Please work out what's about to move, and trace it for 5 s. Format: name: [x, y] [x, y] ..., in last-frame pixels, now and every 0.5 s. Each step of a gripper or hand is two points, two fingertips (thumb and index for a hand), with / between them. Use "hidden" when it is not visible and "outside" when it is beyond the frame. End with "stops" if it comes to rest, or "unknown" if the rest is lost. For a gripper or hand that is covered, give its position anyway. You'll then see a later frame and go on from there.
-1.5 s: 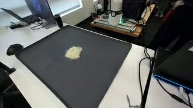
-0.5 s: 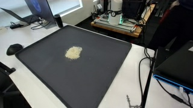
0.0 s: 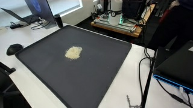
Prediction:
thin wooden stick: hidden hidden hidden hidden hidden [128, 1] [118, 2] [99, 4] [91, 7] [82, 17] [76, 33]
human hand on the right: [173, 4]/[169, 8] outside outside outside outside outside outside [171, 5]/[168, 10] [170, 4]/[167, 9] [174, 4]/[172, 9] [183, 4]/[183, 9]
gripper: outside outside outside outside outside outside outside outside outside [80, 8]/[82, 8] [75, 27]/[76, 28]

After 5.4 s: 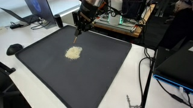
thin wooden stick: [76, 39] [81, 46] [82, 51] [78, 50] [75, 48] [67, 44] [65, 42] [64, 45] [62, 47] [59, 48] [59, 47]
white VR controller: hidden hidden hidden hidden [167, 24] [155, 25] hidden hidden [162, 5] hidden hidden
human hand on the left: outside outside outside outside [165, 25]/[158, 28] [154, 25]/[148, 27] outside outside [161, 4]/[154, 8] outside outside
human hand on the right: [178, 5]/[175, 11] [178, 5]/[176, 12] [178, 6]/[176, 12] [176, 6]/[174, 12] [175, 6]/[172, 12] [169, 6]/[167, 13] [168, 7]/[166, 13] [170, 7]/[167, 12] [171, 6]/[169, 11] [172, 5]/[170, 10] [174, 4]/[172, 9]
gripper: [77, 33]/[79, 34] [83, 41]/[85, 42] [84, 47]/[86, 48] [84, 47]/[86, 48] [74, 44]/[75, 45] [63, 38]/[64, 39] [60, 36]/[61, 37] [60, 38]/[61, 39] [57, 41]/[58, 42] stops

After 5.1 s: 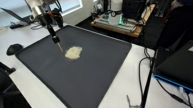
thin wooden stick: [60, 47] [64, 41] [70, 36] [73, 34] [75, 33] [77, 34] [79, 36] [81, 37] [83, 38] [87, 42] [89, 47]
human hand on the right: [174, 4]/[172, 9] [173, 4]/[171, 9] [171, 4]/[169, 9] [170, 4]/[168, 9] [169, 4]/[167, 9] [170, 4]/[168, 9] [171, 4]/[169, 9] [173, 4]/[170, 9] [174, 4]/[172, 9] [176, 5]/[173, 10] [177, 5]/[174, 11]
gripper: [57, 42]/[57, 42] [62, 36]/[62, 35] [68, 31]/[68, 31] [72, 28]/[72, 28] [73, 28]/[74, 28] [76, 28]/[78, 29] [79, 30]/[80, 30] [81, 31]/[82, 31] [83, 32]/[85, 32] [89, 36]/[90, 36] [92, 43]/[93, 43]

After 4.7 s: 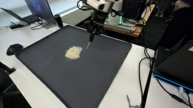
thin wooden stick: [89, 45] [88, 48] [88, 52] [85, 49] [84, 48] [81, 47] [75, 47] [71, 46] [71, 47] [72, 49] [72, 50]
white VR controller: hidden hidden hidden hidden hidden hidden hidden [173, 3] [170, 6] [168, 11] [168, 14]
human hand on the left: outside outside outside outside outside outside [174, 1]/[169, 3] [171, 2]/[163, 7] [169, 6]/[160, 12] [167, 11]/[159, 17] [168, 13]/[160, 19]
gripper: [90, 39]/[92, 39] [93, 45]/[94, 46] [90, 49]/[92, 49] [87, 46]/[88, 46] [86, 44]/[88, 44] [81, 42]/[83, 42] [72, 41]/[74, 41] [68, 40]/[70, 40] [69, 41]/[70, 41] [70, 44]/[71, 45] [71, 46]/[72, 46]

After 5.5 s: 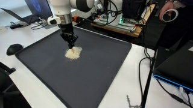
thin wooden stick: [73, 50] [73, 51] [72, 50] [72, 49] [73, 46] [76, 46] [80, 48] [82, 52] [82, 55] hidden hidden
white VR controller: [170, 15] [172, 9] [174, 4] [176, 2] hidden hidden hidden hidden hidden [188, 22] [179, 20]
human hand on the left: [169, 14]/[161, 20] [171, 8]/[162, 14] [173, 3]/[164, 9] [174, 1]/[165, 7] outside outside outside outside outside [186, 20]/[178, 28] [178, 18]/[170, 25]
human hand on the right: outside outside outside outside [175, 5]/[172, 10] [177, 5]/[175, 11] [179, 6]/[177, 12] [182, 6]/[179, 13] [182, 6]/[179, 13] outside outside
gripper: [71, 46]/[72, 47] [71, 46]/[72, 47] [71, 46]/[72, 46] [70, 44]/[71, 44] [70, 39]/[71, 39] [77, 39]/[79, 39] [82, 43]/[84, 43] [84, 49]/[86, 49] [84, 53]/[85, 53] [80, 53]/[82, 53] [73, 51]/[75, 51]

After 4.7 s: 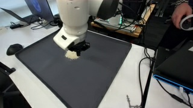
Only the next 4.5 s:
thin wooden stick: hidden hidden [70, 53] [68, 52] [67, 50] [66, 50] [66, 50] [67, 49] [68, 51] [67, 51]
white VR controller: [188, 22] [171, 18] [160, 14] [157, 10] [154, 7] [153, 5] hidden hidden hidden [161, 3]
human hand on the left: [186, 20]/[178, 28] [170, 16]/[163, 23] [159, 13]/[152, 19] [156, 9]/[150, 14] [153, 5]/[148, 10] [151, 3]/[147, 7] outside outside [165, 2]/[158, 3] [161, 2]/[154, 6]
gripper: [77, 53]/[79, 52] [70, 50]/[72, 50] [64, 49]/[65, 49] [58, 47]/[59, 47] [61, 45]/[62, 45] [64, 45]/[65, 45] [65, 44]/[65, 44] [65, 44]/[65, 44] [66, 46]/[66, 45] [66, 47]/[65, 46]

